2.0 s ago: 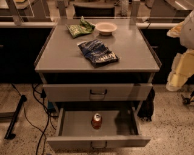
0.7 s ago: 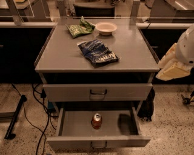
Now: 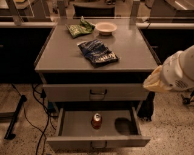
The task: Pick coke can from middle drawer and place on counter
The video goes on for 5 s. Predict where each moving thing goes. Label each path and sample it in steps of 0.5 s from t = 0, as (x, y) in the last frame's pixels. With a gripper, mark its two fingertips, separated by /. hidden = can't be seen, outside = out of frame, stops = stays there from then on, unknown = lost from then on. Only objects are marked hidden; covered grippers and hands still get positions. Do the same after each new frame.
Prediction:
robot gripper with yellow fingers: (143, 87)/(145, 82) (137, 93)/(138, 88) (132, 99)/(133, 95) (122, 110)/(123, 107) (117, 118)/(118, 114) (113, 122)/(115, 119) (112, 123)/(113, 120) (109, 123)/(110, 120) (106, 123)/(107, 120) (103, 125)/(106, 119) (100, 131)/(107, 113)

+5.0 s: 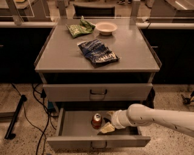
red coke can: (97, 121) (97, 121) (97, 121) (96, 122) (95, 122) (95, 122) (95, 122) (96, 122) (98, 123) (103, 117) (108, 111)
robot gripper with yellow fingers: (100, 131)/(107, 113) (98, 130)/(105, 113) (95, 130)/(103, 113) (94, 128)/(100, 114) (92, 127)/(97, 115) (91, 126)/(95, 116) (91, 126)/(95, 116) (92, 127)/(96, 116) (94, 127)/(98, 116) (99, 122)/(103, 110) (105, 116)/(108, 103)

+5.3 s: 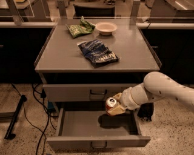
red coke can: (111, 107) (115, 101) (125, 87) (125, 87) (125, 85) (130, 68) (132, 48) (133, 48) (133, 48) (132, 48) (130, 49)
robot gripper with yellow fingers: (108, 112)/(112, 99) (111, 106)/(115, 93) (120, 91)/(125, 78) (120, 92)/(126, 78) (120, 89)/(126, 75) (124, 69)/(131, 58) (126, 49)/(133, 40) (127, 50)/(133, 40) (126, 49)/(133, 40) (125, 49)/(132, 40) (123, 50)/(130, 41)

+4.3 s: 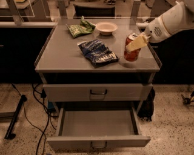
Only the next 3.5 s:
red coke can: (132, 47) (130, 49) (129, 50) (128, 51) (128, 51) (128, 51) (129, 51) (130, 51)
robot gripper with yellow fingers: (126, 48)/(132, 40) (124, 49)/(130, 41) (123, 51)/(129, 43) (123, 51)/(128, 44) (122, 51)/(128, 44) (122, 52)/(128, 44) (121, 54)/(128, 42) (119, 55)/(128, 41)

